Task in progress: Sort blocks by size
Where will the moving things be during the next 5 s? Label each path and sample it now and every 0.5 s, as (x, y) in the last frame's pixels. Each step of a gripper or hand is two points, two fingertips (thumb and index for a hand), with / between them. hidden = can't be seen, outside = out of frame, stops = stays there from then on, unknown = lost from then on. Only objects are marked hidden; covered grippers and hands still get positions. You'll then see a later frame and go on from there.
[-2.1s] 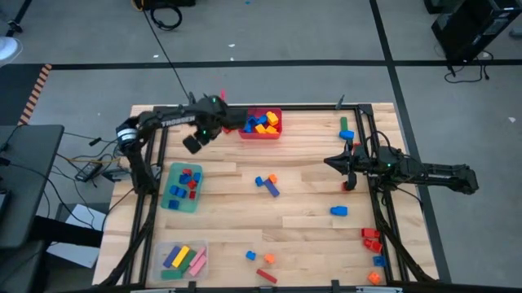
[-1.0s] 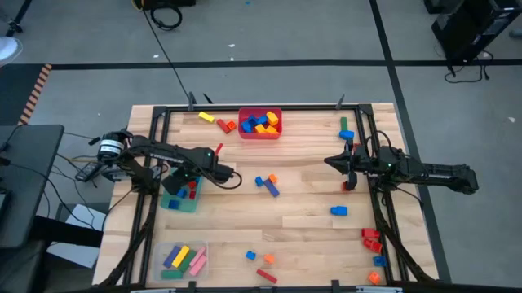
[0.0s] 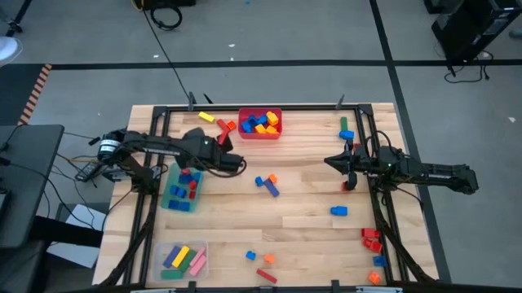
robot's left gripper: (201, 146)/(208, 143) (210, 146)/(217, 145) (211, 145)/(219, 146) (229, 146)/(235, 151) (246, 155)/(252, 164) (259, 172)/(266, 182) (257, 176)/(263, 188) (257, 176)/(261, 185) (253, 176)/(256, 182) (213, 169)/(217, 175) (183, 174)/(188, 179)

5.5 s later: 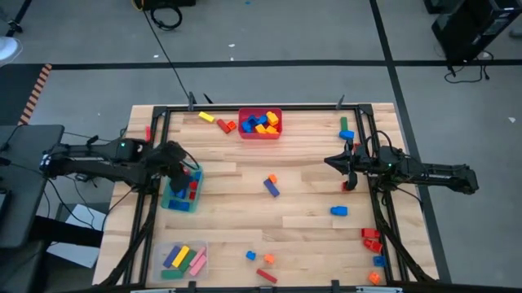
large blue block: (347, 135) (347, 135) (347, 135) (347, 135) (347, 135) (347, 135) (347, 135) (346, 136) (345, 136) (343, 130) (293, 114)
robot's left gripper: (185, 167)/(189, 175) (195, 161)/(199, 169) (211, 161)/(216, 168) (214, 155)/(219, 163) (209, 161)/(214, 168) (207, 156)/(211, 164) stops
robot's right gripper: (324, 160)/(324, 159) (324, 160)/(324, 159) (325, 156)/(325, 155) (336, 116)/(337, 116) (334, 110)/(338, 110) (338, 136)/(347, 131) (338, 140)/(347, 131) (347, 140)/(353, 129) (345, 144)/(350, 137) (341, 137)/(346, 133) (293, 122)/(298, 119)

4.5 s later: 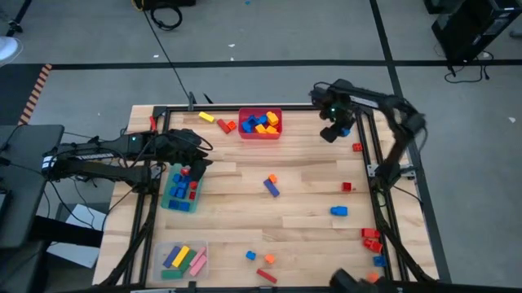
large blue block: (343, 130) (293, 114) hidden (251, 121) (251, 127) stops
human hand: outside outside outside outside outside outside (183, 287)/(177, 277) (190, 274)/(187, 264) (192, 269)/(191, 259) (195, 264)/(194, 254) (192, 261)/(192, 251)
robot's left gripper: (208, 156)/(213, 163) (208, 156)/(213, 163) (208, 156)/(213, 162) (208, 153)/(212, 160) (207, 150)/(213, 160) (209, 132)/(217, 141) (208, 116)/(208, 128) (209, 117)/(204, 128) stops
robot's right gripper: (341, 137)/(346, 133) (293, 122)/(298, 119) (260, 121)/(265, 117) (259, 124)/(266, 118) (279, 124)/(286, 118) (294, 150)/(301, 145) (297, 157)/(304, 153) stops

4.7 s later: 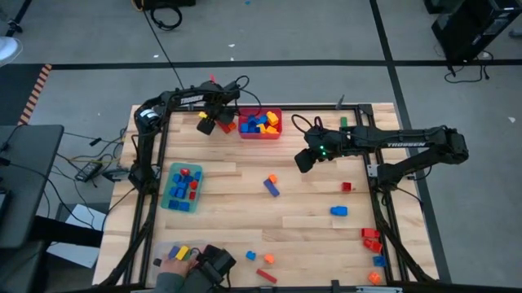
long red block: (223, 126) (223, 126) (223, 126) (223, 126) (223, 126) (222, 127) (214, 133) stops
clear plastic container: (179, 260) (175, 259) (174, 259) (173, 259) (173, 259) (173, 259) (173, 259) (172, 259) (172, 259) stops
robot's left gripper: (214, 117)/(209, 125) (210, 117)/(206, 124) (212, 116)/(208, 123) (212, 114)/(209, 122) (217, 110)/(216, 118) (223, 109)/(222, 117) (217, 112)/(216, 120) (214, 114)/(212, 122) stops

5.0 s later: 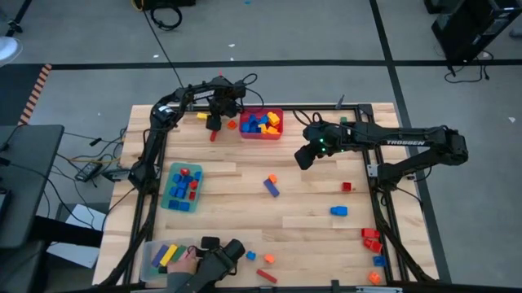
long yellow block: (205, 116) (205, 116) (211, 113) (208, 122) (191, 150) (178, 190) (168, 239) hidden (166, 258) stops
human hand: (197, 260)/(193, 249) (197, 263)/(193, 251) (195, 269)/(189, 259) (194, 273)/(188, 264) outside outside outside outside outside outside outside
robot's left gripper: (211, 113)/(210, 121) (212, 116)/(211, 120) (218, 113)/(217, 117) (216, 101)/(218, 105) (196, 117)/(201, 120) (174, 184)/(179, 186) (164, 232)/(168, 235) (164, 249)/(170, 254) (167, 242)/(176, 248) (167, 216)/(176, 222) (174, 209)/(178, 220)
robot's right gripper: (296, 155)/(301, 150) (296, 155)/(301, 150) (296, 155)/(301, 150) (296, 158)/(301, 152) (299, 163)/(303, 156) (299, 165)/(302, 158) (299, 167)/(302, 159) (297, 165)/(299, 158) (297, 166)/(299, 159) (297, 165)/(299, 157) (283, 176)/(287, 169)

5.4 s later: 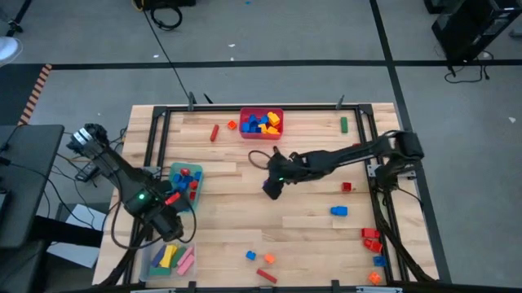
small orange cube: hidden hidden hidden hidden (214, 160) (195, 175) (184, 188) (187, 196) stops
robot's left gripper: (176, 207)/(179, 218) (174, 212)/(175, 224) (169, 216)/(170, 228) (168, 217)/(170, 229) (179, 218)/(179, 231) (180, 224)/(180, 236) (182, 224)/(183, 236) (182, 224)/(183, 237) (186, 216)/(188, 229) (195, 206)/(199, 217) (236, 227)/(236, 240)
robot's right gripper: (269, 180)/(275, 172) (269, 180)/(277, 173) (270, 181)/(277, 176) (269, 177)/(273, 174) (214, 165)/(216, 160) (188, 186)/(190, 181) (181, 190)/(182, 185) (181, 190)/(183, 181) (206, 172)/(208, 167) (255, 189)/(256, 187) (314, 213)/(314, 213)

